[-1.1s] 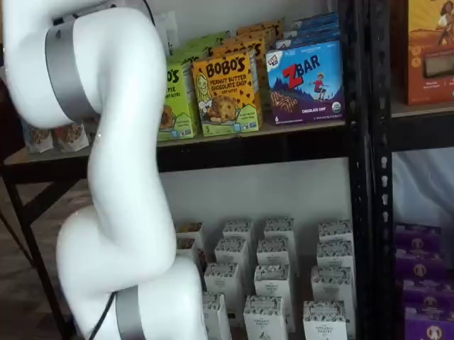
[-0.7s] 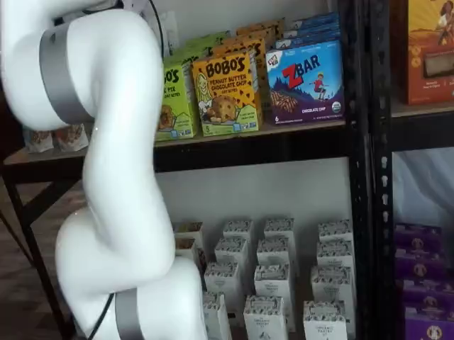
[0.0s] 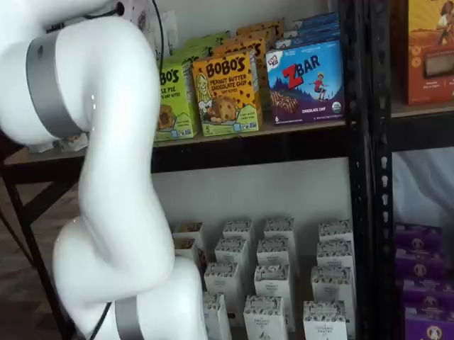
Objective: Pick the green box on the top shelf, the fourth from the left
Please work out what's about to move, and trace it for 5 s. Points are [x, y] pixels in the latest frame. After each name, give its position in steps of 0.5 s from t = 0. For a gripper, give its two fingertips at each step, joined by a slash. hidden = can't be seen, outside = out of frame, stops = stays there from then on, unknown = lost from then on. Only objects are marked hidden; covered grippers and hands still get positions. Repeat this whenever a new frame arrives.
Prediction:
white gripper with black fingers: [130, 96]/[143, 94] [134, 90]/[147, 89] [141, 84]/[153, 83] [148, 79]/[160, 78] [155, 83]/[165, 82] [158, 88]/[168, 87] [160, 91]/[170, 90] stops

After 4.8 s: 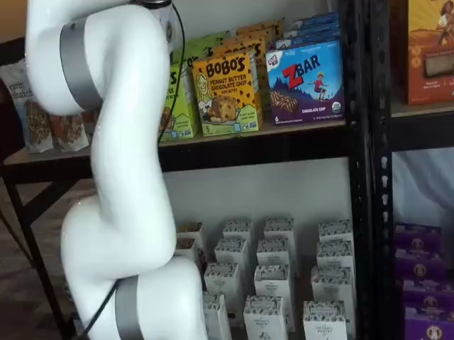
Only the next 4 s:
green Bobo's apple pie box: [169, 101] [169, 101] [168, 101] [168, 100] [166, 98] [162, 97] [158, 95] [159, 97] [162, 101]
white gripper with black fingers: [161, 91]/[167, 91] [162, 91]/[167, 91] [161, 91]/[167, 90] [160, 91]/[167, 90] [159, 89]/[165, 88] [154, 86]/[161, 86] [151, 84]/[158, 83] [153, 86]/[160, 85] [157, 91]/[164, 89]

